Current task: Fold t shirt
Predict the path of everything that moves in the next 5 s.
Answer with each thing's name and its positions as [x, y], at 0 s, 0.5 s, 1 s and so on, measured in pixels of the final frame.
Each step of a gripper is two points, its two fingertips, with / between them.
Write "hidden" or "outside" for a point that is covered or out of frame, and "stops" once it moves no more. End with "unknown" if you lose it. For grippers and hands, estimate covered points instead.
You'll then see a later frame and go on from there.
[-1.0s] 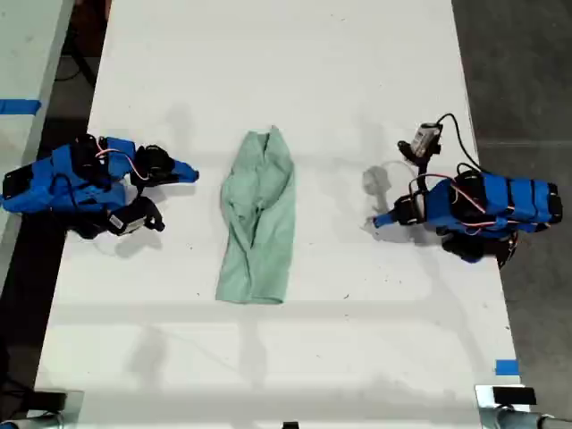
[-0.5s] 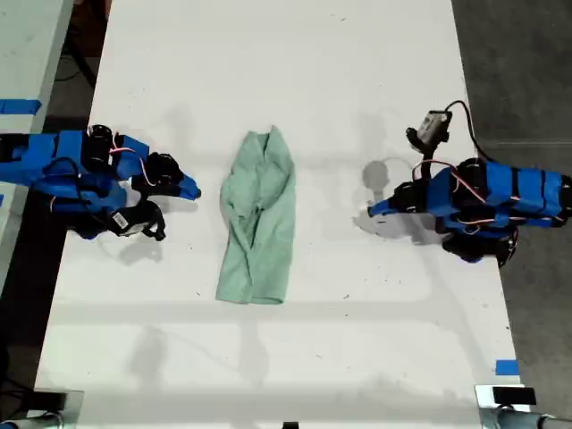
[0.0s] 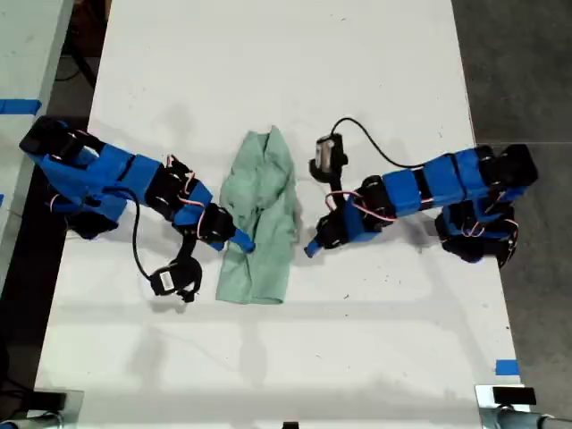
green t-shirt: [257, 220] [257, 220] [256, 228] [256, 244] [261, 232] [265, 203] [265, 184] stops
robot's left gripper: [231, 249]/[249, 251] [220, 274]/[240, 277] [242, 300]/[243, 300] [243, 313]/[243, 313] [235, 287]/[236, 287] [252, 167]/[264, 168] [221, 117]/[243, 113] [184, 155]/[193, 150] [178, 237]/[178, 237] [183, 246]/[186, 244] [186, 240]/[189, 241]
robot's right gripper: [322, 244]/[312, 247] [291, 267]/[279, 272] [288, 281]/[274, 287] [283, 299]/[282, 300] [276, 273]/[276, 274] [289, 160]/[277, 163] [323, 127]/[308, 129] [375, 162]/[369, 162] [397, 242]/[395, 243] [392, 252]/[391, 253] [390, 251]/[389, 252]

